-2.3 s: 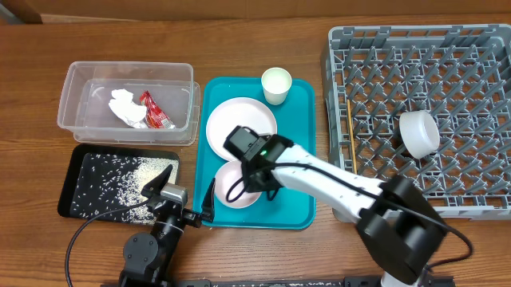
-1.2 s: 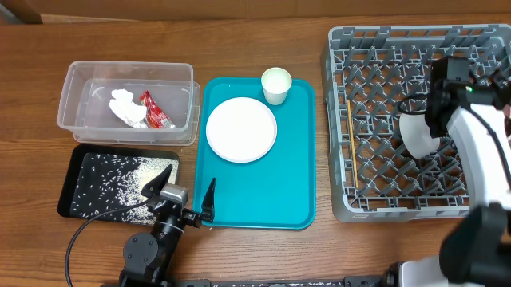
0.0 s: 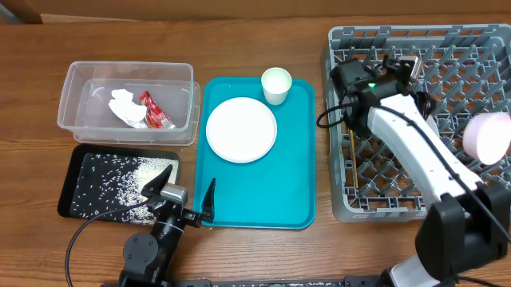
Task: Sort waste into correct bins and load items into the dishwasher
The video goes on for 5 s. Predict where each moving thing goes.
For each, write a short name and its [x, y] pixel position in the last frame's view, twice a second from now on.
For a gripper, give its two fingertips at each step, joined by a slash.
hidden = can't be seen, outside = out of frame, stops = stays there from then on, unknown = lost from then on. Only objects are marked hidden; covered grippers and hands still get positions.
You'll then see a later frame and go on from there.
pink bowl: [488, 137] [481, 136] [483, 133] [487, 120] hidden hidden hidden [503, 113] [488, 110] [487, 118] [472, 123]
robot's right gripper: [416, 104]/[435, 107] [496, 111]/outside [500, 144]/[508, 164] [505, 151]/[505, 151] [499, 115]/[499, 115] [505, 128]/[506, 128] outside outside [496, 105]/[496, 105] [509, 99]/[509, 99] [480, 119]/[482, 118]

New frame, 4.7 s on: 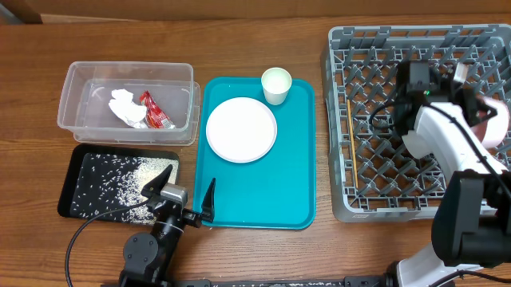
pink bowl: [489, 123] [462, 124] [452, 126] [444, 128] stops
pale pink plate: [241, 130] [241, 130] [241, 130] [241, 130] [241, 130] [248, 133] [353, 81] [396, 70] [382, 96] stops
robot's right gripper: [497, 117]/[497, 117] [449, 118]/[465, 109] [357, 88]/[390, 82] [249, 131]/[276, 126] [270, 141]/[282, 143] [287, 133]/[287, 133] [408, 96]/[408, 96] [422, 90]/[422, 90] [385, 90]/[412, 92] [304, 86]/[329, 88] [292, 92]/[312, 94]

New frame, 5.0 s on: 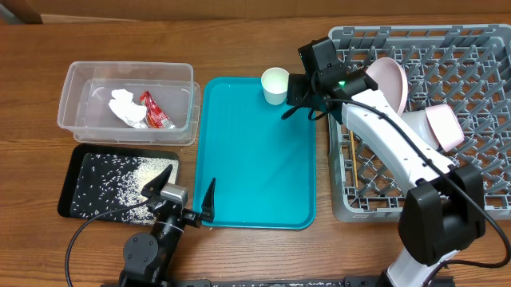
white cup: [276, 85] [276, 85] [276, 85] [276, 85] [276, 85] [274, 90] [256, 96] [236, 94] [232, 94] [239, 100] [237, 100]
robot's left gripper: [172, 167]/[213, 179] [184, 165]/[222, 182] [187, 157]/[224, 168] [230, 81]/[262, 79] [247, 76]/[282, 77] [261, 88]/[262, 88] [241, 97]/[242, 97] [226, 97]/[226, 97] [225, 98]/[225, 98] [233, 102]/[233, 102] [234, 104]/[234, 104]
robot's right gripper: [292, 92]/[312, 94] [300, 82]/[323, 84] [314, 92]/[338, 94] [312, 100]/[336, 102] [313, 110]/[338, 111] [315, 114]/[338, 115] [302, 116]/[325, 116] [238, 132]/[260, 108] [244, 123]/[267, 99] [244, 119]/[263, 91] [243, 118]/[253, 100]

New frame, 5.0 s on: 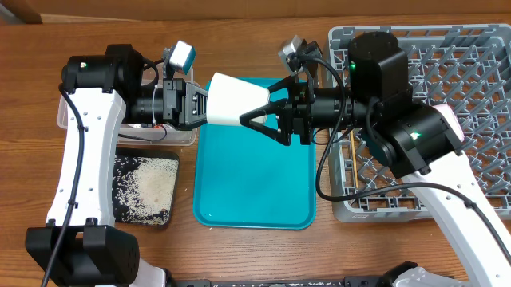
white cup: [237, 100] [277, 104] [317, 133] [357, 163] [362, 168] [359, 166] stops
robot's left gripper: [234, 104]/[234, 104] [231, 113]/[232, 101] [206, 130]/[222, 125] [112, 170]/[164, 161] [99, 172]/[150, 153] [99, 172]/[150, 153] [98, 172]/[150, 153] [98, 172]/[150, 153] [98, 172]/[150, 153] [98, 172]/[150, 153] [89, 159]/[143, 141]
robot's right gripper: [243, 118]/[253, 100] [286, 123]/[306, 110] [359, 160]/[386, 167] [361, 161]/[393, 174] [363, 125]/[404, 138] [364, 167]/[407, 168] [389, 136]/[446, 124] [367, 158]/[413, 151] [368, 161]/[411, 158] stops

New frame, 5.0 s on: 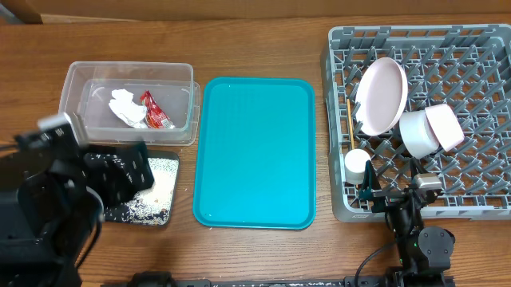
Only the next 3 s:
robot's left gripper: [89, 159]/[143, 141] [118, 133]/[173, 143] [140, 155]/[189, 166] [150, 160]/[194, 168] [154, 166]/[196, 173] stops

